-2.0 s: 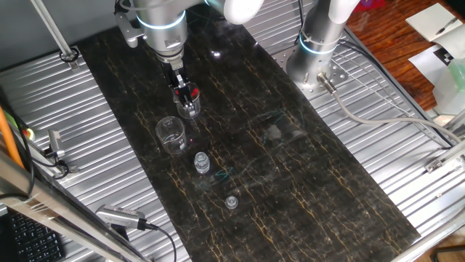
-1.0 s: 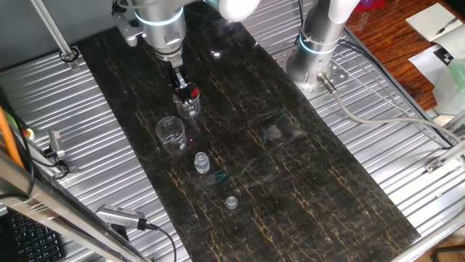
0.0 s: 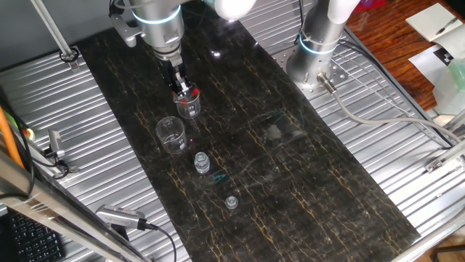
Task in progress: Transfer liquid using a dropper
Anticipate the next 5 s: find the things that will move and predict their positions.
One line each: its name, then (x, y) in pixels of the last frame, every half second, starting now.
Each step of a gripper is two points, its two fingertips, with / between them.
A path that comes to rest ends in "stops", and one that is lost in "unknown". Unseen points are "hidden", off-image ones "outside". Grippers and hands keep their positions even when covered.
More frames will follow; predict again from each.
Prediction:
gripper: (179, 98)/(179, 98) (179, 94)/(179, 94) (183, 91)/(179, 87) (185, 90)/(178, 83) (188, 88)/(180, 81) (189, 89)/(182, 82) (188, 88)/(184, 84) (188, 88)/(184, 85) (186, 87)/(186, 86) stops

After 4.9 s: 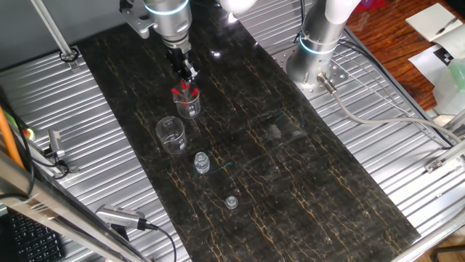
glass dropper with red bulb: (188, 96) (188, 94) (188, 91) (187, 88) (186, 87) (185, 90) (185, 103) (187, 112) stops
gripper: (187, 84)/(186, 83) (186, 81)/(186, 81) (186, 78)/(186, 78) (183, 74)/(183, 74) (182, 71)/(182, 71) (180, 75)/(180, 75) (180, 89)/(180, 89) (182, 98)/(182, 97) stops

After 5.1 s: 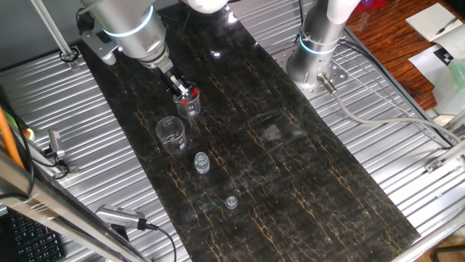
glass dropper with red bulb: (188, 111) (194, 126) (198, 134) (198, 138) (198, 145) (199, 152) (200, 156) stops
gripper: (183, 97)/(182, 97) (188, 109)/(188, 109) (193, 120)/(193, 120) (194, 124)/(193, 124) (193, 129)/(193, 129) (195, 137)/(194, 137) (195, 142)/(195, 142) (197, 146)/(196, 145) stops

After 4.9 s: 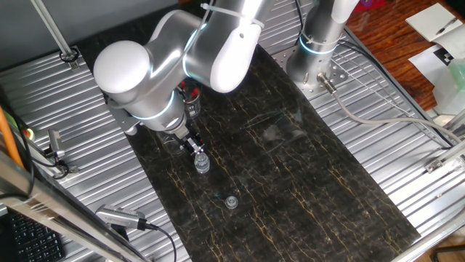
glass dropper with red bulb: (201, 159) (202, 159) (203, 159) (203, 160) (203, 160) (203, 160) (203, 159) (201, 155) (201, 150) (196, 141) (190, 129)
gripper: (198, 149)/(195, 144) (200, 148)/(196, 143) (202, 147)/(198, 142) (204, 150)/(197, 142) (204, 148)/(200, 144) (204, 148)/(200, 144) (203, 147)/(202, 145) (202, 143)/(201, 142) (203, 137)/(202, 135) (202, 128)/(201, 126) (193, 114)/(192, 112)

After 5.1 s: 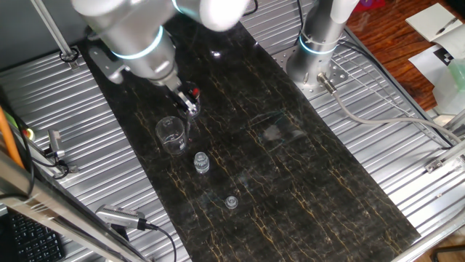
glass dropper with red bulb: (188, 127) (181, 128) (175, 130) (170, 132) (172, 135) (174, 137) (176, 139) (176, 138) (176, 135) stops
gripper: (189, 109)/(187, 107) (175, 107)/(174, 105) (168, 113)/(167, 111) (170, 120)/(169, 118) (176, 125)/(175, 124) (178, 127)/(177, 125) (178, 127)/(177, 125) (180, 127)/(176, 123) (182, 124)/(177, 120) stops

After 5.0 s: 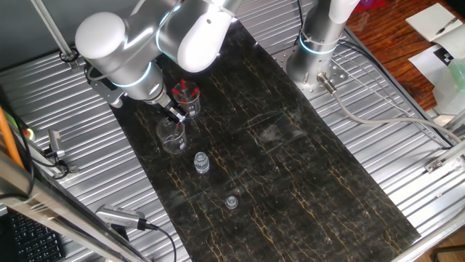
glass dropper with red bulb: (177, 133) (177, 132) (175, 128) (174, 124) (175, 109) (187, 89) (195, 76) (193, 80) (191, 87) (190, 93) (188, 98)
gripper: (181, 122)/(178, 120) (179, 121)/(179, 121) (178, 120)/(178, 119) (177, 112)/(176, 112) (177, 93)/(176, 93) (188, 74)/(187, 74) (196, 61)/(196, 61) (193, 67)/(193, 67) (192, 74)/(192, 74) (191, 82)/(191, 82) (189, 87)/(189, 87)

